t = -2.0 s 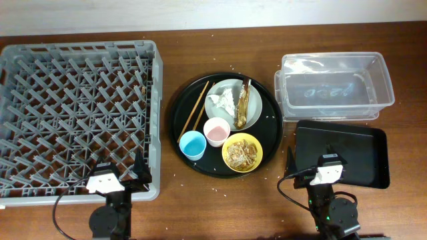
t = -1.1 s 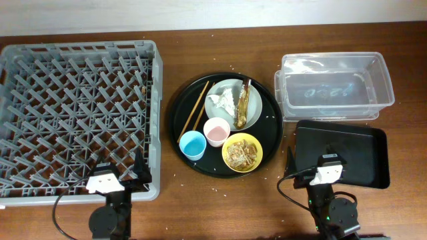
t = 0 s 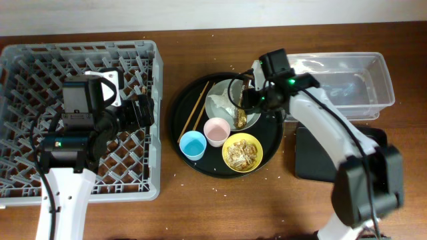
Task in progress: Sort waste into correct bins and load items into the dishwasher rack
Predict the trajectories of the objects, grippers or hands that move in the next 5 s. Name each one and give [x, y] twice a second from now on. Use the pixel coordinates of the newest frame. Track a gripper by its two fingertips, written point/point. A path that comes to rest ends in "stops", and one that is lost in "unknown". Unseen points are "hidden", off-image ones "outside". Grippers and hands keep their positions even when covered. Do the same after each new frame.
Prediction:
gold foil wrapper: [244, 105] [240, 106] [241, 106] [264, 99] [303, 83] [318, 77] stops
crumpled white napkin: [223, 101] [223, 101] [224, 101] [225, 102] [225, 103] [248, 100] [287, 95] [313, 92] [312, 95] [312, 95] hidden
pink cup: [217, 131] [217, 131] [217, 131] [217, 131] [217, 131] [217, 131] [217, 131] [217, 131] [217, 131] [216, 129] [206, 127]
robot's left gripper: [117, 108]/[153, 102] [117, 108]/[153, 102] [117, 108]/[153, 102] [117, 108]/[153, 102] [117, 108]/[153, 102] [117, 108]/[153, 102] [117, 108]/[153, 102] [117, 108]/[153, 102] [117, 108]/[153, 102] [121, 109]/[153, 99] [190, 118]/[187, 125]
robot's right gripper: [239, 105]/[254, 103] [241, 110]/[251, 109] [229, 104]/[243, 104] [274, 68]/[274, 68] [273, 58]/[295, 67] [228, 115]/[233, 114] [286, 61]/[287, 61] [293, 72]/[319, 77] [214, 127]/[229, 121] [234, 116]/[234, 116] [211, 118]/[211, 118]

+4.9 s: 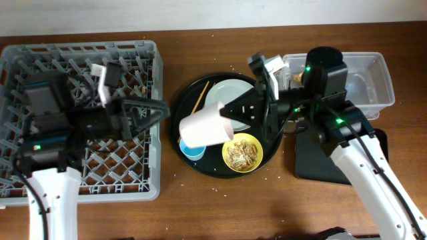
pink cup: [206, 127] [203, 127] [181, 119] [131, 134] [72, 168] [60, 177] [60, 179] hidden [60, 180] hidden hidden
blue cup: [193, 145] [193, 145] [193, 145] [193, 145] [193, 145] [203, 140] [216, 133] [183, 128] [99, 158] [95, 180] [95, 180]
robot's left gripper: [169, 106]/[169, 111] [207, 130]/[205, 137] [207, 126]/[209, 132] [42, 182]/[52, 159] [60, 185]/[66, 155] [109, 125]/[138, 110] [199, 116]/[200, 120] [225, 127]/[228, 133] [72, 169]/[91, 150] [84, 184]/[107, 155] [118, 184]/[118, 184]
robot's right gripper: [216, 114]/[216, 114] [211, 115]/[211, 115] [209, 110]/[210, 103] [242, 118]/[268, 119] [243, 118]/[268, 119] [202, 144]/[205, 144] [225, 118]/[225, 117] [220, 119]/[220, 108] [239, 117]/[257, 114] [239, 117]/[258, 114] [241, 119]/[260, 116]

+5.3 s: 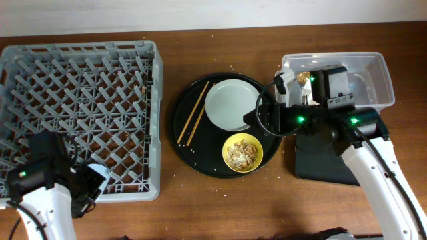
yellow bowl: [242, 153] [242, 153] [242, 153] [248, 148] [289, 135] [318, 133] [303, 137] [262, 146] [233, 154] stops
food scraps: [242, 154] [242, 154] [242, 154] [247, 150] [293, 154] [319, 159] [320, 156] [320, 150] [318, 146] stops
robot's left gripper: [96, 196]/[96, 196] [85, 192]/[85, 192] [94, 125]/[109, 117] [121, 113]/[159, 111] stops
robot's right gripper: [242, 119]/[262, 117] [243, 118]/[263, 116] [234, 126]/[257, 121] [219, 157]/[221, 157] [308, 128]/[308, 128] [315, 120]/[315, 120] [305, 137]/[305, 137] [222, 153]/[222, 153] [205, 143]/[229, 130] [306, 132]/[351, 121] [295, 145]/[330, 142]

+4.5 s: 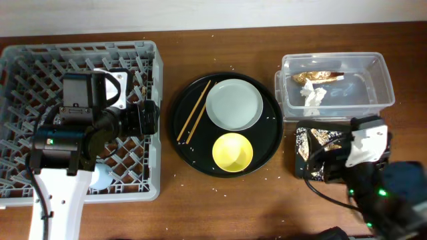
wooden chopstick: [201, 113] [201, 113] [201, 113] [201, 113] [196, 113] [198, 116] [182, 117] [148, 115] hidden hidden hidden
wooden chopstick: [193, 111] [193, 111] [193, 111] hidden [193, 112] [192, 114] [191, 115] [191, 115] [190, 111] [189, 106] [157, 108]
robot's left gripper: [121, 112]/[159, 111] [121, 112]/[159, 111] [147, 90]/[181, 95] [199, 127]/[210, 130] [193, 127]/[202, 129] [193, 124]/[201, 126] [180, 98]/[180, 98] [145, 114]/[156, 112] [191, 125]/[201, 128] [192, 125]/[192, 125] [141, 125]/[143, 124]
robot's right gripper: [306, 132]/[351, 121] [295, 145]/[330, 142] stops

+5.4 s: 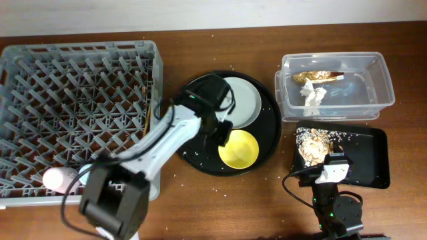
pink cup: [60, 180] [60, 180] [60, 180] [67, 179] [71, 179] [72, 179] hidden hidden hidden hidden [72, 179]
blue cup: [97, 176] hidden hidden [103, 174] [107, 173] stops
yellow bowl: [238, 149] hidden [98, 86] hidden [129, 105] stops
wooden chopstick: [145, 125] [145, 125] [145, 125] [150, 121] hidden [155, 120] stops
pale grey plate: [233, 103] [233, 105] [233, 105] [233, 105] [233, 105] [185, 81] hidden hidden hidden hidden [89, 99]
robot's left gripper: [214, 133]/[227, 137] [130, 94]/[130, 94] [85, 91]/[85, 91] [129, 120]/[152, 120] [189, 100]/[200, 101] [190, 98]/[190, 98] [49, 87]/[49, 87] [94, 116]/[138, 115] [96, 139]/[138, 139] [114, 154]/[149, 152] [114, 154]/[149, 152]

